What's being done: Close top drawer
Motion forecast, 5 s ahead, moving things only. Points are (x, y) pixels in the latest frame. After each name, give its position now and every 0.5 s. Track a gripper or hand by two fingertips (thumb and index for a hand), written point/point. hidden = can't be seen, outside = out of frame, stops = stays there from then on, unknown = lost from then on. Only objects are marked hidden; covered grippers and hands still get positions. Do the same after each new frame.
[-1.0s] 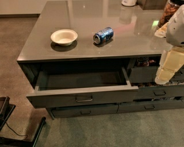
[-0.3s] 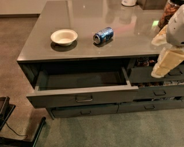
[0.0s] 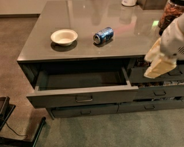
robot gripper with yellow fingers: (145, 59)/(145, 76) (132, 79)/(131, 83) (118, 95)/(118, 98) (110, 104)/(109, 107) (109, 106)/(109, 109) (106, 106)/(106, 109) (101, 104)/(101, 107) (100, 101)/(100, 104) (100, 99)/(99, 102) (100, 96)/(99, 98) (99, 92)/(99, 94)

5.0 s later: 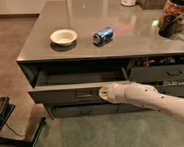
dark gray drawer with metal handle: (82, 83) (82, 79) (82, 77) (82, 75) stops
robot gripper with yellow fingers: (99, 92)/(99, 94) (100, 87)/(99, 90) (100, 83)/(100, 86) (100, 80)/(100, 82) (99, 78)/(99, 80) (99, 79)/(99, 81) (101, 84)/(101, 87) (103, 88)/(103, 91) (103, 88)/(103, 91) (104, 84)/(103, 95) (107, 71)/(104, 107)
passerby's hand: outside outside outside outside (15, 17)/(15, 22) (36, 7)/(35, 12) outside outside outside outside outside

